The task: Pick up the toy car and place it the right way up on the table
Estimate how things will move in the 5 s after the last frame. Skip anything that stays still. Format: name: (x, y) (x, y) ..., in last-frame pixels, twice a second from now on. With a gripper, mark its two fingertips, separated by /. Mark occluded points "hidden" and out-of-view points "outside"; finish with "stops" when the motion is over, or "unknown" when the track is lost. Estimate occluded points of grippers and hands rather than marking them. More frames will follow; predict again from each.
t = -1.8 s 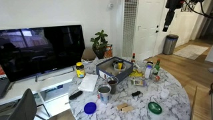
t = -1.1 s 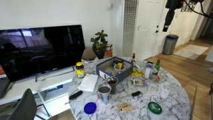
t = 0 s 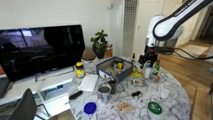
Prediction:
gripper: (150, 67)/(142, 69) (150, 67)/(141, 68) (151, 77)/(140, 76) (147, 84)/(136, 80) (146, 85)/(135, 81) (147, 89)/(136, 84) (144, 93)/(134, 87) (142, 94)/(133, 87) (143, 95)/(134, 89) stops

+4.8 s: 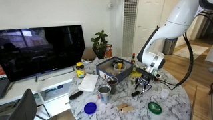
dark toy car: (136, 94) (136, 94) (136, 94) (136, 94) (138, 94) (140, 94) (142, 90) (143, 87) hidden hidden hidden
gripper: (141, 94)/(136, 90) (144, 95)/(135, 89) (140, 95)/(136, 92) (139, 94)/(136, 92) (139, 90)/(137, 88) (144, 92)/(141, 90) (145, 87)/(142, 86) (146, 84)/(143, 83) (146, 85)/(142, 83) (144, 83)/(141, 82) (143, 85)/(139, 84)

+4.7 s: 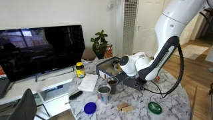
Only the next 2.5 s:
gripper: (143, 83)/(140, 82) (143, 87)/(139, 86) (142, 89)/(133, 86) (143, 81)/(131, 79) (151, 74)/(138, 76) unknown

